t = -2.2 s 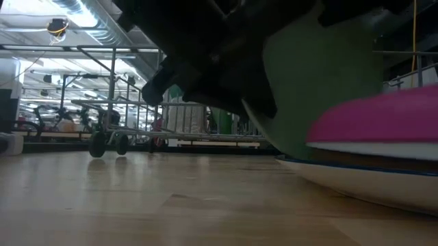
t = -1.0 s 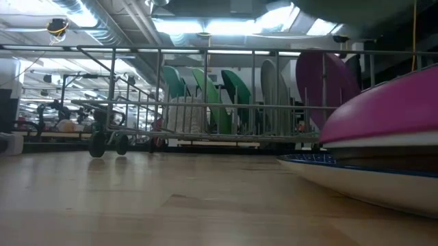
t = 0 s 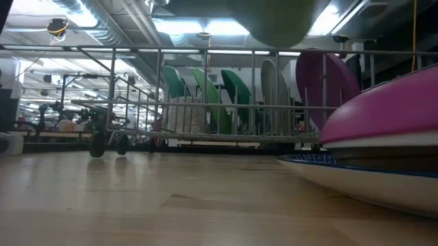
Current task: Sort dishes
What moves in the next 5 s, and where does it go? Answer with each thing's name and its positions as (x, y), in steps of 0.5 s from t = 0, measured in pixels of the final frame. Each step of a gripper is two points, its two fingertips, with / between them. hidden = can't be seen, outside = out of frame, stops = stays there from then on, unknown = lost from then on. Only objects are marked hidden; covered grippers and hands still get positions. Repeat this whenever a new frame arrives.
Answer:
olive green plate: (272, 4) (239, 31) (264, 38) (281, 40) (284, 46) (288, 51) (291, 56) (292, 87) (292, 91) (292, 94) (292, 94)
robot's left gripper: outside (217, 11)/(217, 11) (239, 21)/(239, 21) (257, 22)/(257, 22) (271, 26)/(270, 26) (272, 34)/(272, 34) (274, 46)/(274, 47) (279, 69)/(277, 73) (274, 59)/(268, 71) (247, 62)/(240, 74) (213, 45)/(210, 55)

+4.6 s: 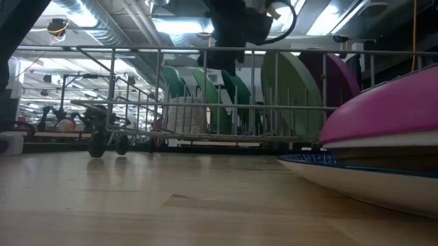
pink plate: (417, 108) (417, 108) (417, 108) (417, 108) (417, 108) (417, 108) (420, 113) (413, 100) (405, 86) (400, 72) (396, 57)
white plate: (419, 133) (419, 133) (419, 133) (419, 133) (419, 133) (419, 133) (420, 137) (415, 128) (409, 118) (404, 112) (400, 107)
terracotta saucer: (422, 157) (422, 157) (422, 157) (422, 157) (422, 157) (422, 157) (423, 159) (418, 155) (413, 152) (408, 149) (403, 146)
robot's left gripper: (241, 62)/(234, 74) (207, 43)/(206, 52) (238, 19)/(241, 9) outside outside outside outside (432, 71)/outside (413, 38)/(428, 89) (389, 18)/(405, 60) outside/(395, 25)

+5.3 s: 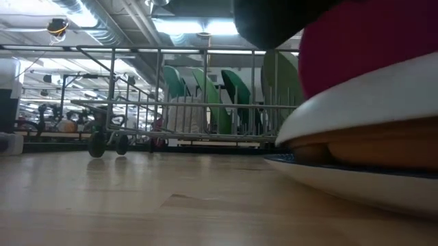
pink plate: (393, 48) (381, 38) (368, 28) hidden hidden (188, 1) (214, 7) (224, 2) (233, 15) (238, 22) (241, 27)
white plate: (397, 104) (388, 96) (380, 88) (376, 85) stops
terracotta saucer: (400, 144) (391, 140) (382, 135) (378, 133) stops
blue patterned plate with white underside: (392, 182) (385, 183) (378, 184) stops
robot's left gripper: outside outside (306, 8)/(306, 8) outside outside outside outside outside (233, 13)/(233, 13) (233, 19)/(233, 19) (237, 27)/(237, 27)

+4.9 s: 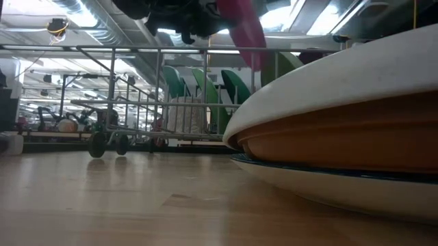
pink plate: (240, 25) (242, 39) (249, 58) (246, 85) (248, 92) stops
robot's left gripper: (237, 25)/(237, 25) (238, 36)/(238, 36) (243, 55)/(243, 55) (237, 68)/(236, 69) (238, 69)/(234, 73) (220, 85)/(217, 87) (213, 54)/(209, 55) outside outside (102, 1)/outside (186, 71)/(130, 98)

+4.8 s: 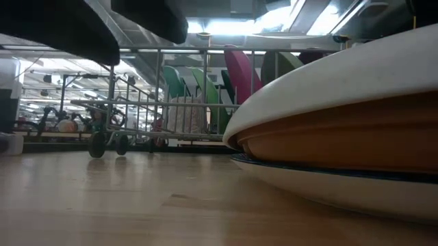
white plate: (376, 85) (376, 85) (376, 85) (373, 78) (373, 63) (375, 40) (379, 26) (374, 33) (367, 45) (359, 56) (358, 57)
terracotta saucer: (378, 133) (378, 133) (378, 133) (374, 128) (372, 117) (374, 95) (377, 81) (372, 89) (365, 102) (357, 115) (357, 115)
blue patterned plate with white underside: (375, 184) (375, 184) (375, 184) (371, 185) (369, 186) (368, 186) (368, 186) (367, 186) stops
robot's left gripper: (181, 37)/(122, 54) (226, 92)/(190, 130) (235, 87)/(204, 122) (236, 94)/(207, 126) (250, 86)/(226, 115) (249, 62)/(235, 89) (263, 23)/(255, 48) outside/(239, 28) (236, 4)/(215, 34) (232, 53)/(205, 81) (207, 56)/(168, 90)

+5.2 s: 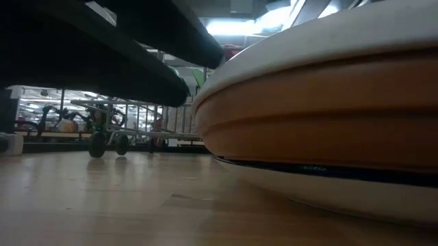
white plate: (357, 58) (357, 68) (368, 40) (367, 38) (364, 43) (361, 48) (361, 46) (363, 38) (361, 38) (354, 21) (342, 7)
terracotta saucer: (357, 115) (359, 121) (366, 95) (364, 96) (359, 103) (355, 111) (354, 113) (355, 117) (352, 119) (348, 120) (325, 121)
blue patterned plate with white underside: (364, 187) (365, 187) (367, 186) (366, 186) (364, 186) (362, 186) (362, 186) (364, 185) (361, 185) (359, 185) (346, 186)
robot's left gripper: (220, 64)/(189, 95) (222, 90)/(193, 126) (247, 45)/(230, 75) (253, 4)/(236, 31) (260, 15)/(248, 43) outside/(206, 30) (242, 42)/(213, 78) (271, 17)/(255, 48) (287, 44)/(280, 70) (275, 18)/(275, 22) outside

